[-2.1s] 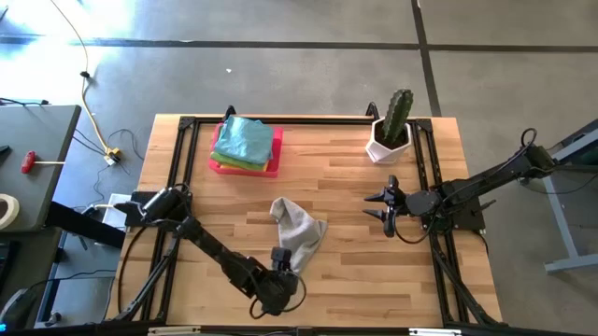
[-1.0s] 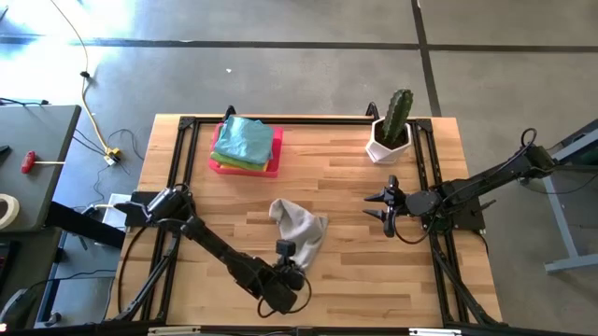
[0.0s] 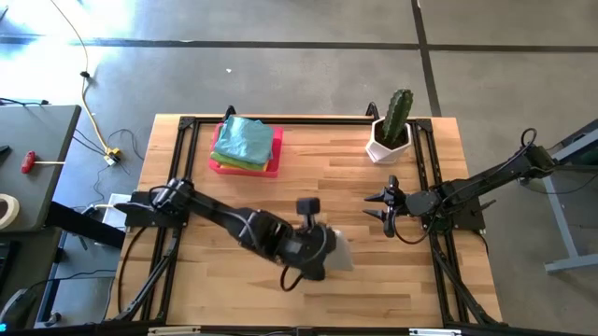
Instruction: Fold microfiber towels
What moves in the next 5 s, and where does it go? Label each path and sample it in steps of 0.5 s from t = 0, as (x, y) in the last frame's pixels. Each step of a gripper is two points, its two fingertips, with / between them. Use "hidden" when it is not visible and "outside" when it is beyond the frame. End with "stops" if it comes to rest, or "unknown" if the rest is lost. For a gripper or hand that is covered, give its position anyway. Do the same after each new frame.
gray microfiber towel: (327, 249) (326, 247) (326, 245) (326, 237) (328, 214) (328, 200) (329, 195) stops
robot's left gripper: (333, 234)/(333, 234) (329, 206)/(329, 206) (331, 231)/(331, 231) (335, 217)/(335, 217) (335, 188)/(335, 188) (335, 170)/(335, 170) (338, 171)/(338, 171) (339, 170)/(339, 170) (338, 170)/(339, 170) (338, 170)/(339, 170) (339, 175)/(339, 176)
robot's right gripper: (363, 211)/(364, 201) (363, 210)/(364, 201) (363, 217)/(364, 208) (361, 214)/(362, 205) (353, 222)/(353, 210) (337, 213)/(339, 202) (334, 208)/(339, 198) (337, 212)/(343, 203) (331, 208)/(339, 199) (332, 201)/(340, 192) (334, 193)/(341, 187)

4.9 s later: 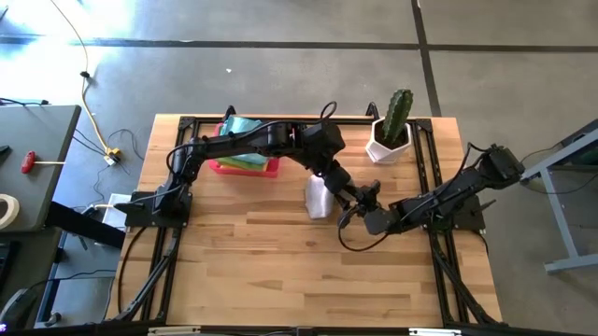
gray microfiber towel: (325, 194) (324, 196) (323, 201) (324, 220) (327, 245) (326, 244) stops
robot's left gripper: (339, 174)/(339, 175) (339, 178)/(340, 178) (339, 185)/(339, 185) (316, 204)/(316, 205) (312, 247)/(311, 248) (302, 255)/(301, 257) (297, 232)/(297, 240) (299, 250)/(304, 256) (304, 252)/(310, 257) (311, 263)/(316, 268) (313, 258)/(319, 266)
robot's right gripper: (334, 193)/(341, 187) (336, 193)/(342, 187) (339, 192)/(339, 192) (339, 243)/(339, 243) (357, 273)/(357, 273) (356, 268)/(356, 268) (355, 263)/(355, 263) (357, 257)/(357, 257) stops

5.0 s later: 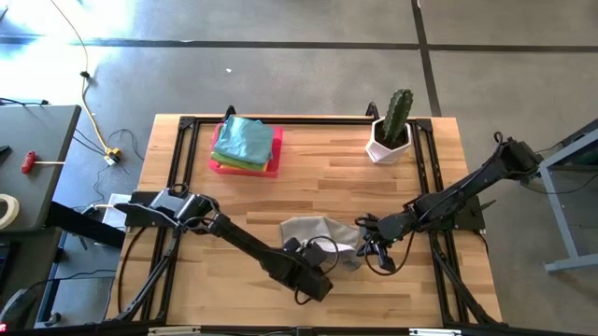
gray microfiber towel: (322, 242) (322, 242) (322, 243) (321, 244) (321, 244) (320, 245) (320, 245) (323, 242) (327, 219) (323, 183) (312, 210)
robot's left gripper: (313, 258)/(319, 266) (308, 251)/(318, 258) (313, 245)/(322, 253) (305, 244)/(313, 249) (309, 250)/(309, 251) (307, 256)/(310, 261) (303, 253)/(305, 257) (294, 246)/(294, 247) (287, 203)/(287, 204) (283, 169)/(283, 170) (293, 250)/(293, 250)
robot's right gripper: (357, 256)/(357, 256) (359, 259)/(359, 259) (359, 257)/(359, 257) (359, 257)/(359, 257) (360, 256)/(360, 256) (359, 253)/(359, 253) (359, 253)/(359, 253) (355, 249)/(355, 249) (363, 195)/(363, 195) (361, 166)/(361, 166) (361, 242)/(361, 242)

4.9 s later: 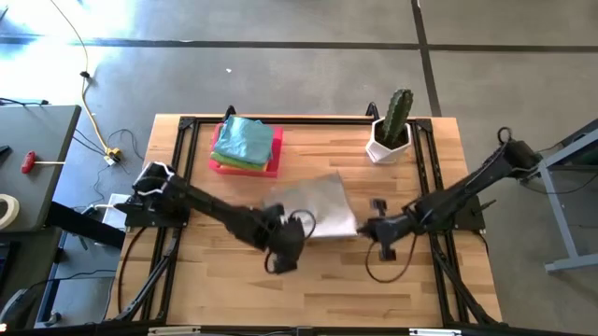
gray microfiber towel: (313, 208) (309, 216) (305, 223) (304, 224) (305, 224) (305, 224) (305, 222) (307, 221) (307, 230) stops
robot's left gripper: (290, 237)/(290, 237) (288, 275)/(288, 275) (274, 235)/(274, 235) (269, 217)/(269, 217) (270, 211)/(270, 211) (265, 207)/(267, 212) (261, 211)/(262, 219) (267, 227)/(266, 232) (279, 254)/(279, 258) stops
robot's right gripper: (363, 233)/(363, 233) (354, 261)/(354, 261) (340, 215)/(340, 215) (332, 199)/(332, 199) (333, 193)/(333, 193) (332, 195)/(331, 187) (336, 214)/(336, 205) (343, 210)/(347, 203) (343, 212)/(349, 204) (333, 218)/(339, 211) (334, 221)/(338, 215)

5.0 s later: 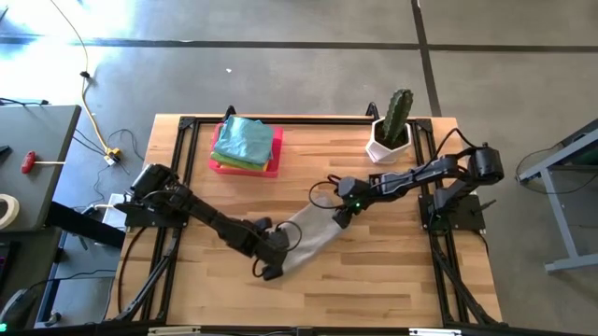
gray microfiber towel: (307, 234) (307, 236) (307, 237) (309, 238) (317, 230) (319, 229) (314, 235) (309, 239) stops
robot's left gripper: (278, 249)/(279, 253) (278, 252)/(279, 256) (282, 253)/(283, 256) (286, 251)/(287, 255) (282, 258)/(283, 262) (279, 265)/(280, 269) (282, 258)/(282, 262) (281, 259)/(282, 262) (281, 259)/(282, 263) (284, 253)/(285, 257) (287, 243)/(289, 247)
robot's right gripper: (334, 221)/(338, 215) (333, 224)/(339, 217) (332, 223)/(336, 219) (334, 221)/(334, 221) (351, 204)/(351, 204) (337, 215)/(337, 215) (316, 239)/(316, 239) (311, 253)/(313, 249) (312, 246)/(314, 233) (329, 230)/(331, 218) (348, 216)/(351, 206)

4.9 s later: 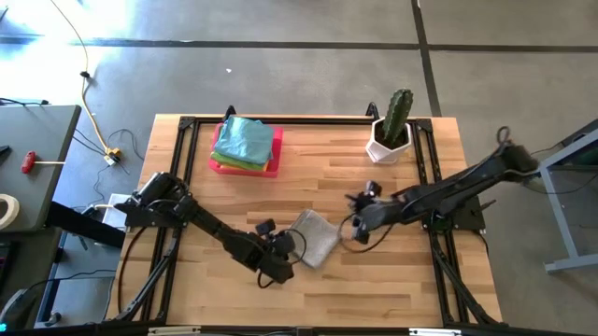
robot's left gripper: (287, 245)/(288, 249) (289, 237)/(291, 241) (293, 236)/(295, 240) (293, 237)/(295, 241) (297, 237)/(299, 241) (299, 238)/(300, 241) (299, 237)/(301, 241) (301, 239)/(303, 242) (310, 241)/(312, 245) (313, 249)/(314, 252) (314, 254)/(315, 257)
robot's right gripper: (344, 218)/(347, 207) (361, 210)/(363, 200) (372, 206)/(372, 196) (377, 201)/(379, 190) (378, 209)/(377, 197) (385, 204)/(383, 192) (383, 218)/(379, 206) (387, 230)/(381, 219) (383, 225)/(378, 214) stops

